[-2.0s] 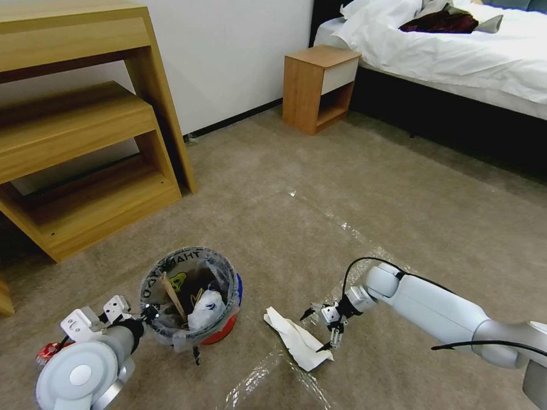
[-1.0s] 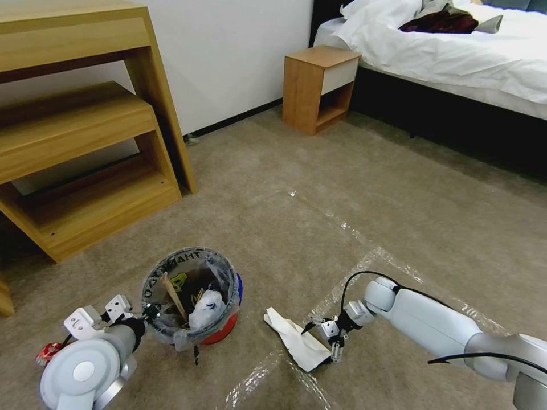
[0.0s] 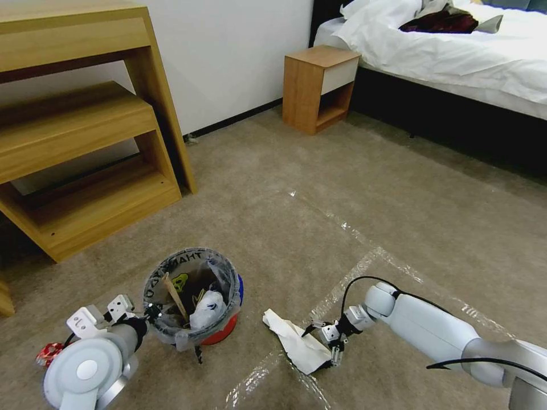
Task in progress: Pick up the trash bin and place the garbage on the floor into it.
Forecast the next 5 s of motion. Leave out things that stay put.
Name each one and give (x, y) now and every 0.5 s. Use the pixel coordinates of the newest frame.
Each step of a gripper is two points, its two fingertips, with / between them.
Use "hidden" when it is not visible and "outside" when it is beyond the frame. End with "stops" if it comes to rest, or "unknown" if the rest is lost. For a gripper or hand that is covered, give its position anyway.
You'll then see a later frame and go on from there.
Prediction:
white paper towel: (297, 343) (300, 343) (300, 343) (299, 343) (298, 342) (295, 339) (288, 333) (281, 327) stops
robot's right gripper: (304, 336)/(319, 368) (310, 335)/(324, 367) (312, 332)/(327, 365) (313, 333)/(328, 366) (315, 331)/(329, 364) (311, 326)/(323, 359) (296, 309)/(301, 341) (296, 309)/(298, 342) (299, 312)/(302, 344) (298, 316)/(301, 348) (295, 311)/(297, 343)

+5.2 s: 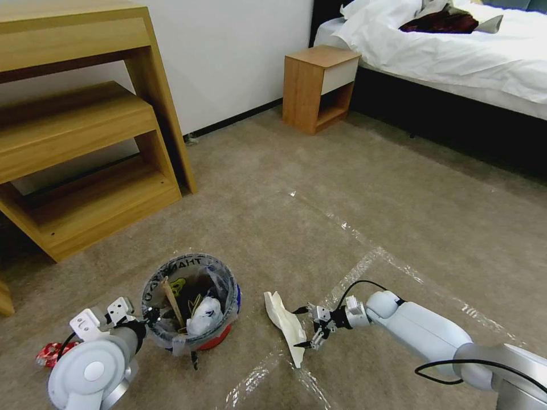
red and blue lined trash bin: (191, 303) (191, 304) (191, 304) (191, 304) (191, 304) (191, 304) (191, 302) (190, 294) (187, 288) (190, 284) (197, 283)
white paper towel: (286, 326) (286, 326) (286, 326) (285, 327) (279, 328) (274, 329) (271, 321) (284, 279) (298, 223) (290, 162) (223, 167)
robot's left gripper: (158, 311)/(158, 310) (158, 311)/(158, 311) (158, 311)/(158, 310) (159, 310)/(159, 310) (160, 311)/(160, 310) (161, 310)/(161, 310) (159, 309)/(159, 309) (156, 299)/(156, 299) (152, 296)/(152, 296) (155, 291)/(155, 291) (164, 290)/(164, 290)
robot's right gripper: (293, 313)/(296, 344) (295, 317)/(297, 348) (295, 318)/(297, 349) (293, 319)/(294, 347) (287, 327)/(288, 339) (288, 324)/(288, 324) (286, 314)/(286, 314) (305, 269)/(305, 269) (324, 240)/(324, 240) (335, 160)/(335, 160) (263, 172)/(263, 173)

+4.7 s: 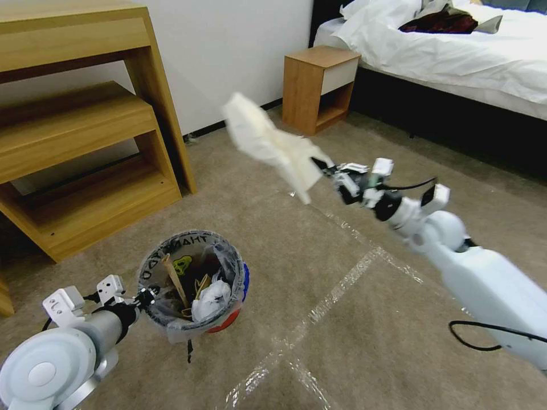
white paper towel: (275, 147) (189, 181) (174, 211) (159, 240) (162, 258) (169, 272) (182, 277) (185, 274) (183, 273) (181, 273) (178, 272)
robot's right gripper: (314, 159)/(314, 159) (241, 189)/(241, 189) (201, 214)/(201, 214) (200, 240)/(200, 241) (208, 256)/(208, 256) (206, 264)/(204, 270) (214, 255)/(208, 283) (235, 219)/(225, 257) (298, 138)/(279, 173) (414, 134)/(377, 149) (483, 199)/(432, 197)

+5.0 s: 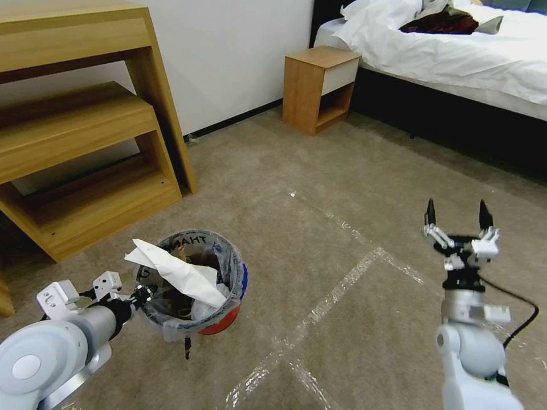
red and blue lined trash bin: (191, 283) (193, 282) (194, 281) (194, 281) (194, 280) (194, 281) (194, 281) (199, 279) (210, 277) (222, 277) (220, 278)
white paper towel: (178, 272) (179, 271) (179, 271) (179, 271) (179, 270) (180, 271) (180, 271) (185, 269) (195, 269) (206, 270) (204, 270)
robot's left gripper: (156, 289)/(156, 289) (155, 287)/(156, 287) (158, 287)/(158, 287) (158, 287)/(158, 287) (158, 286)/(158, 286) (159, 288)/(159, 288) (159, 288)/(159, 288) (159, 287)/(159, 287) (183, 280)/(183, 280) stops
robot's right gripper: (483, 199)/(432, 197) (470, 236)/(417, 236) (459, 246)/(408, 246) (457, 244)/(406, 244) (452, 244)/(403, 245) (449, 241)/(400, 243) (446, 242)/(398, 243) (445, 241)/(397, 243) (445, 244)/(397, 245) (444, 243)/(396, 245) (440, 241)/(392, 243)

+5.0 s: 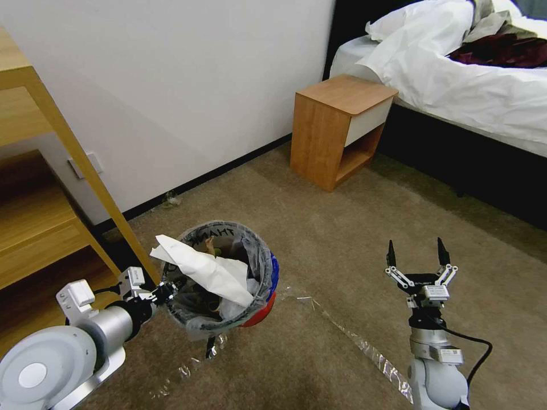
robot's right gripper: (440, 241)/(392, 243) (433, 242)/(386, 246) (429, 244)/(383, 248) (426, 244)/(380, 248) (426, 243)/(380, 247) (425, 242)/(380, 247) (424, 243)/(379, 248) (423, 244)/(378, 249) (422, 244)/(377, 249) (424, 244)/(379, 248) (432, 246)/(386, 247)

